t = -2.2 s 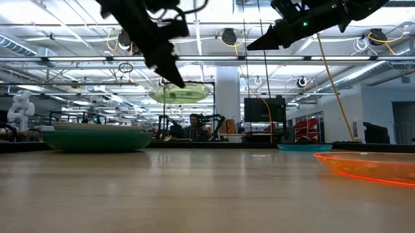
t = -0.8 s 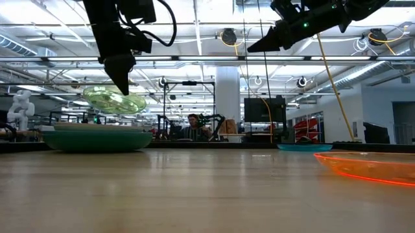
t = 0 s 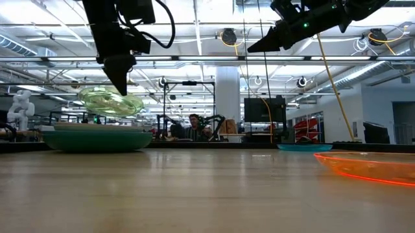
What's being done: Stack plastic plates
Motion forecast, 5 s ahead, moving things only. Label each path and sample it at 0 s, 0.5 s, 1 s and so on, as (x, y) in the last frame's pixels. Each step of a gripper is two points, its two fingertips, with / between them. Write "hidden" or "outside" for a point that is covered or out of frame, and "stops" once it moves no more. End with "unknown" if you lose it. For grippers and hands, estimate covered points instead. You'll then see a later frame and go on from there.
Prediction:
robot's left gripper: (125, 95)/(126, 95) (122, 96)/(123, 96) (123, 95)/(125, 97) (126, 93)/(127, 96) (128, 102)/(127, 105) (127, 113)/(127, 116) (125, 106)/(125, 108) (132, 97)/(132, 97) stops
robot's right gripper: (247, 49)/(247, 49) (247, 51)/(248, 50) (247, 51)/(248, 50) (248, 52)/(248, 51) (248, 53)/(248, 52) (248, 54)/(249, 54) (251, 59)/(251, 60) (250, 76)/(252, 77) (264, 116)/(268, 117) (282, 136)/(288, 135) (279, 148)/(285, 147)

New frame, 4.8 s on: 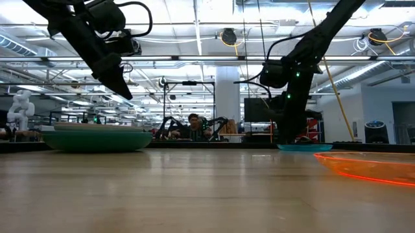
translucent blue plate: (305, 148) (305, 148) (303, 146) (285, 140) (239, 110) (179, 97) (145, 101) (127, 115) (120, 118) (115, 118) hidden
robot's left gripper: (131, 98)/(132, 98) (131, 98)/(132, 98) (136, 95)/(137, 95) (148, 76)/(150, 76) (145, 56)/(148, 56) (135, 45)/(138, 44) stops
robot's right gripper: (280, 144)/(286, 143) (281, 151)/(287, 150) (283, 150)/(284, 150) (267, 134)/(267, 134) (227, 100)/(227, 100) (170, 80)/(170, 80) (140, 100)/(140, 100) (133, 116)/(133, 116) (126, 108)/(126, 105) (121, 102)/(122, 99) (122, 83)/(125, 82)

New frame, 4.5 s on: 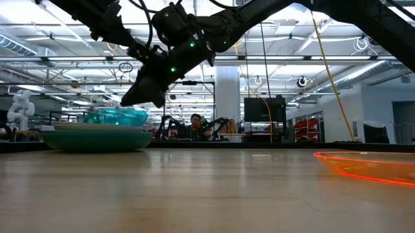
translucent orange plate: (380, 168) (380, 168) (380, 168) (380, 168) (380, 168) (380, 168) (379, 168) (378, 169) (366, 164) (311, 140) (255, 116)
robot's left gripper: (135, 46)/(137, 45) (135, 47)/(137, 46) (128, 58)/(130, 57) (134, 76)/(137, 75) (139, 69)/(140, 66) (136, 60)/(136, 56) (133, 54)/(134, 51) (133, 54)/(134, 51) (136, 51)/(137, 48) (138, 49)/(139, 46) (140, 46)/(142, 43)
robot's right gripper: (121, 102)/(122, 99) (122, 83)/(125, 82) (171, 87)/(171, 86) (248, 98)/(247, 99) (298, 112)/(296, 113) (336, 118)/(324, 122) (370, 142)/(352, 142) (368, 171)/(354, 167) (345, 164)/(337, 163) (327, 160)/(327, 160) (271, 108)/(271, 108)

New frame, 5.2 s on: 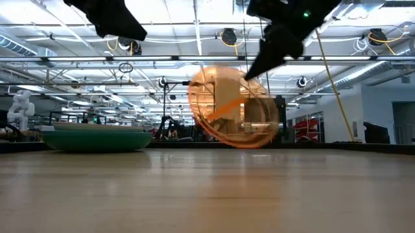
translucent orange plate: (233, 107) (220, 95) (208, 82) (200, 76) (204, 79) (207, 83) (206, 82) (204, 79) (202, 76) (179, 79) (141, 84)
robot's left gripper: (145, 39)/(146, 35) (146, 37)/(145, 32) (147, 53)/(148, 50) (159, 71)/(161, 69) (155, 75)/(155, 74) (155, 69)/(159, 66) (165, 61)/(166, 56) (171, 78)/(174, 74) (174, 74)/(176, 72) (173, 75)/(173, 75) (138, 79)/(138, 79)
robot's right gripper: (244, 80)/(244, 80) (224, 49)/(224, 49) (222, 54)/(222, 54) (224, 56)/(224, 56) (225, 59)/(225, 59) (229, 62)/(229, 62) (226, 62)/(226, 62) (226, 61)/(226, 61) (224, 58)/(224, 58) (220, 55)/(225, 54) (225, 57)/(231, 54)

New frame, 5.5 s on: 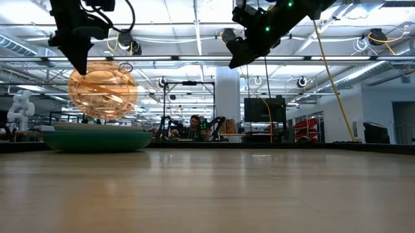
translucent orange plate: (102, 90) (99, 99) (110, 121) (113, 125) (113, 125) (113, 125) (112, 126) (111, 126) (108, 126) (95, 126) (95, 126)
robot's left gripper: (85, 75)/(85, 75) (81, 83)/(81, 83) (81, 87)/(85, 87) (104, 84)/(107, 83) (131, 92)/(133, 91) (129, 124)/(130, 125) (107, 123)/(108, 126) (105, 122)/(105, 125) (93, 127)/(93, 130) (71, 120)/(70, 123) (76, 122)/(75, 126)

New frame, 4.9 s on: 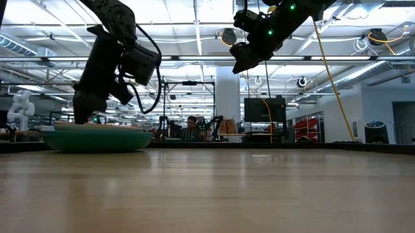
translucent blue plate: hidden hidden hidden hidden hidden hidden hidden (410, 152) (356, 138) (240, 105) (170, 93)
robot's left gripper: (78, 122)/(78, 126) (79, 112)/(79, 117) (131, 70)/(131, 70) (145, 47)/(143, 48) (140, 52)/(140, 53) (138, 54)/(137, 55) (136, 55)/(136, 56) (136, 55)/(136, 56) (137, 54)/(137, 55) (137, 55)/(136, 56) (124, 33)/(124, 33)
robot's right gripper: (234, 72)/(240, 68) (236, 74)/(241, 70) (241, 73)/(243, 74) (299, 47)/(302, 62) (353, 69)/(364, 81) outside outside outside (372, 136)/(372, 136) (249, 98)/(249, 98) (184, 96)/(184, 96)

